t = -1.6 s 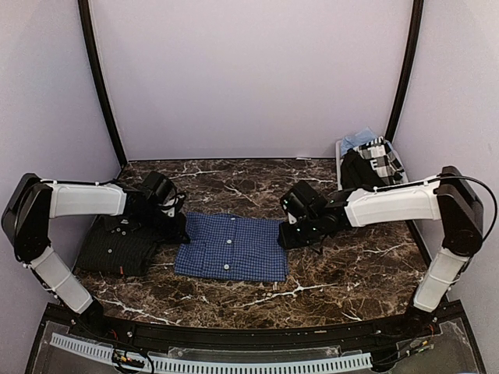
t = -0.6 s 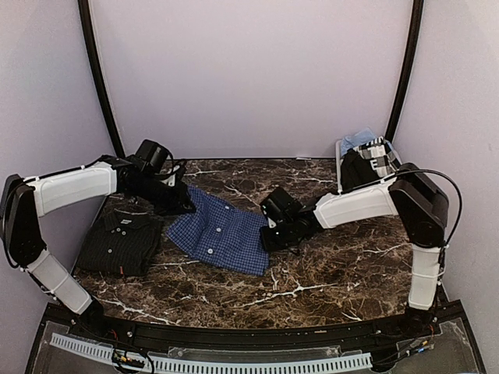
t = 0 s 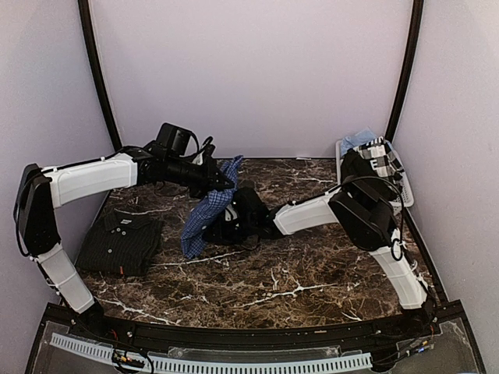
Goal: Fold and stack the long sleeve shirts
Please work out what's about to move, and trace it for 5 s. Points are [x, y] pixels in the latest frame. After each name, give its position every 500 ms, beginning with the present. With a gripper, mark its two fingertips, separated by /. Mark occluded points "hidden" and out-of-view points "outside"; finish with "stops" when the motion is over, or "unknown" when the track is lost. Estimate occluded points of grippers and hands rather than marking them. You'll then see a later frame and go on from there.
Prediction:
blue checked shirt: [211, 213] [212, 215] [216, 218] [234, 234] [252, 249] [256, 252] [256, 253] [246, 244] [239, 241] [246, 253] [246, 253]
robot's left gripper: [233, 187]/[234, 186] [232, 188]/[233, 188] [229, 187]/[230, 186] [280, 245]/[291, 242] [260, 223]/[275, 219] [209, 222]/[227, 218] [218, 242]/[235, 239] [227, 241]/[230, 241] [199, 230]/[216, 227] [195, 231]/[209, 228] [215, 237]/[223, 234]
robot's right gripper: [203, 239]/[207, 240] [216, 242]/[220, 244] [230, 229]/[234, 231] [291, 203]/[306, 211] [304, 242]/[324, 247] [296, 259]/[314, 261] [287, 255]/[304, 257] [282, 248]/[283, 248] [269, 233]/[270, 233] [289, 228]/[303, 227] [267, 253]/[275, 252]

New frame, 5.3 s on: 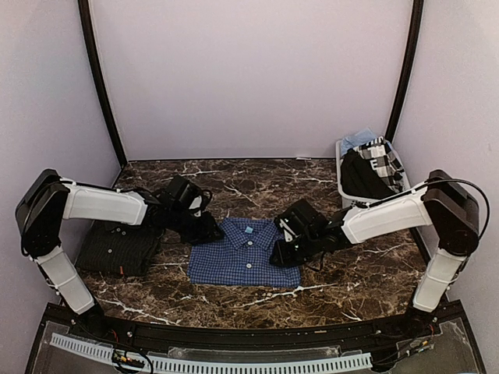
blue checked shirt: [246, 253] [260, 253] [289, 256] stops
black pinstriped shirt: [120, 244] [120, 244] [120, 244] [120, 244] [121, 243] [136, 240] [175, 232] [188, 230] [192, 229] stops
robot's left gripper: [213, 239]/[222, 236] [188, 228]/[198, 223] [154, 230]/[167, 224] [147, 238]/[164, 232] [146, 242]/[159, 238] [164, 236]/[165, 236] [211, 225]/[211, 225] [224, 220]/[232, 217] [228, 212]/[245, 207] [234, 256]/[254, 254] [231, 261]/[252, 260]
robot's right gripper: [271, 262]/[279, 261] [289, 254]/[298, 254] [321, 254]/[332, 256] [326, 219]/[352, 226] [324, 201]/[352, 206] [320, 195]/[348, 198] [316, 203]/[343, 205] [313, 213]/[340, 214] [318, 223]/[347, 226] [327, 240]/[349, 243] [327, 245]/[343, 248]

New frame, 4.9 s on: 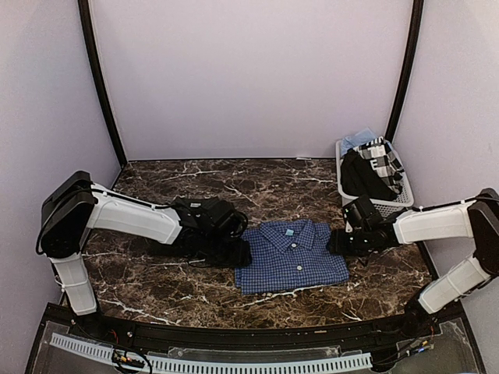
blue checked shirt: [289, 256] [295, 258] [297, 256] [268, 227] [206, 215] [187, 228] [187, 229] [187, 229] [187, 229] [187, 229] [169, 218]
robot's left gripper: [230, 261]/[251, 260] [248, 261]/[258, 261] [262, 254]/[263, 254] [246, 222]/[248, 222] [177, 199]/[178, 199] [152, 222]/[155, 222] [140, 228]/[160, 222] [161, 208]/[188, 202] [211, 235]/[239, 232] [219, 244]/[247, 241] [202, 233]/[228, 227]
robot's right gripper: [327, 246]/[344, 248] [321, 246]/[336, 247] [328, 247]/[329, 248] [302, 216]/[303, 217] [236, 202]/[237, 203] [219, 222]/[224, 223] [233, 222]/[247, 224] [248, 199]/[273, 200] [265, 195]/[294, 195] [271, 205]/[299, 205] [274, 208]/[303, 208]

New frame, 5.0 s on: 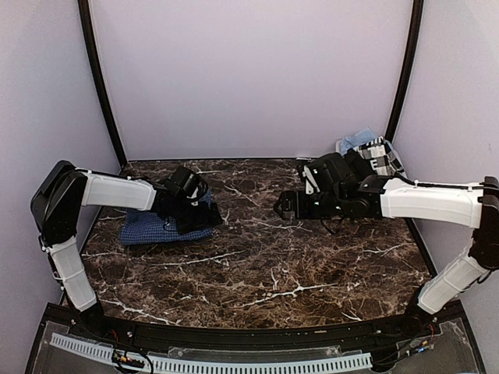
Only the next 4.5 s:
blue checked shirt: [167, 217] [140, 206] [135, 204] stops
robot's left gripper: [195, 229]/[220, 222] [163, 219]/[186, 213] [153, 210]/[176, 206] [161, 203]/[185, 199] [186, 181]/[210, 177] [182, 176]/[204, 172] stops
robot's right gripper: [275, 208]/[304, 208] [277, 214]/[306, 213] [282, 215]/[310, 214] [285, 209]/[314, 209] [295, 189]/[325, 191] [307, 172]/[336, 177] [309, 171]/[339, 176] stops

